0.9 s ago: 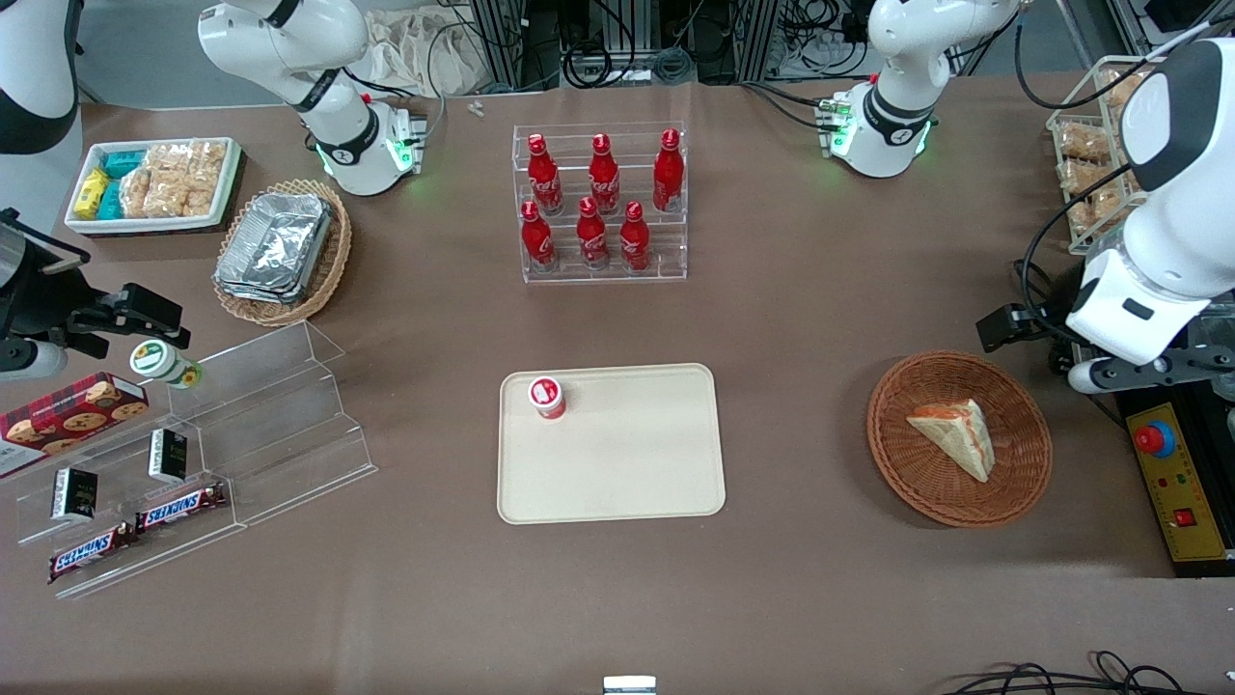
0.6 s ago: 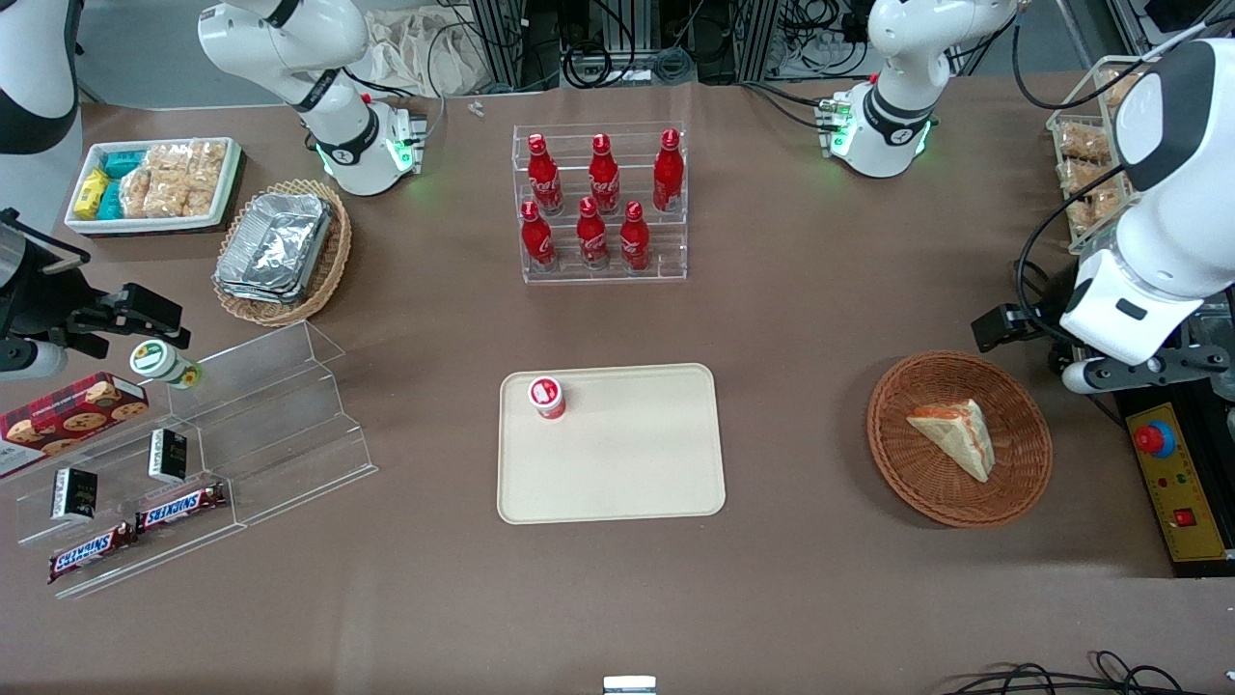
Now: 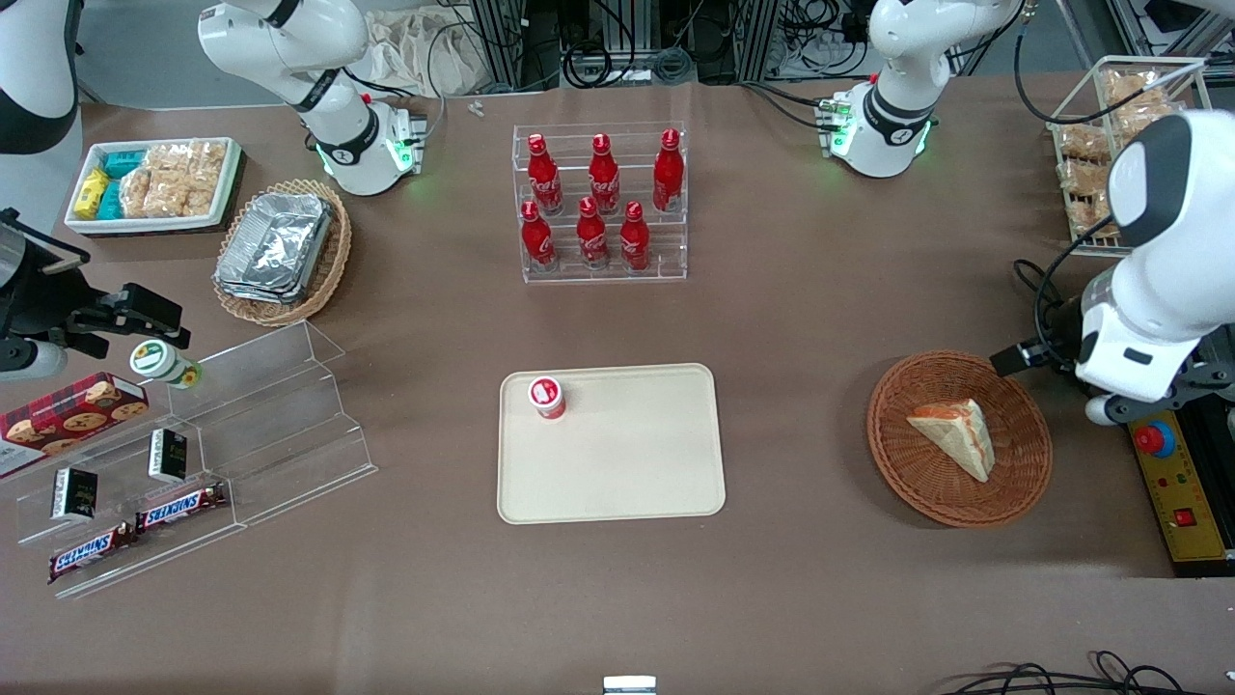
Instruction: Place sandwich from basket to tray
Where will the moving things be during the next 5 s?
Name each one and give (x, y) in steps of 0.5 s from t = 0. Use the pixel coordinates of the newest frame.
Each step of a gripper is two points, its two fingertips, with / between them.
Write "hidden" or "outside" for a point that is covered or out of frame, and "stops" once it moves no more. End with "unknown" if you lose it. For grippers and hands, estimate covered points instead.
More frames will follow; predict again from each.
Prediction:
triangular sandwich: (959, 434) (959, 434) (959, 434) (959, 434) (959, 434) (964, 432) (979, 427) (1002, 403) (860, 376) (722, 425) (692, 439)
gripper: (1002, 374)/(1066, 350) (976, 419)/(1018, 381) (955, 442)/(993, 407) (950, 435)/(987, 401) (940, 437)/(976, 405) (945, 434)/(960, 419) (959, 425)/(972, 414) (1017, 387)/(1031, 381) (837, 338)/(853, 337) (710, 406)/(722, 406) (683, 422)/(694, 422)

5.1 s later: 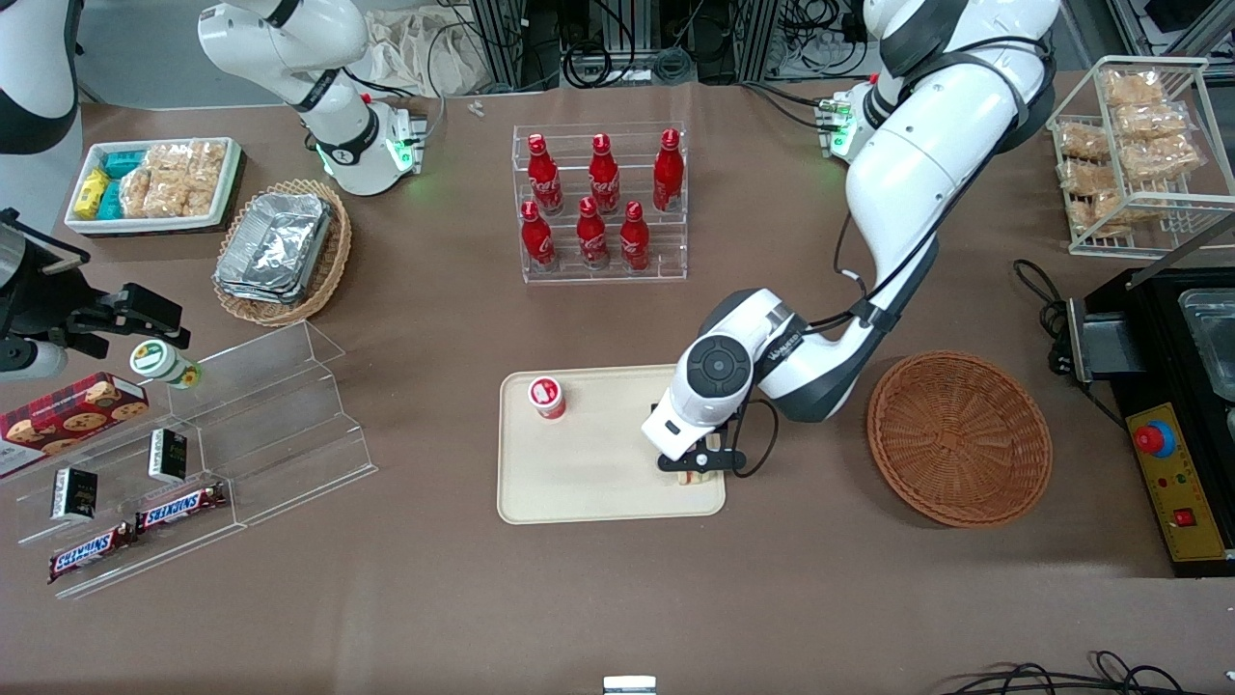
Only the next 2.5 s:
gripper: (682, 425)/(693, 424) (677, 428)/(689, 428) (665, 438)/(715, 433) (713, 400)/(778, 388) (866, 375)/(939, 364) (1037, 336)/(1115, 326)

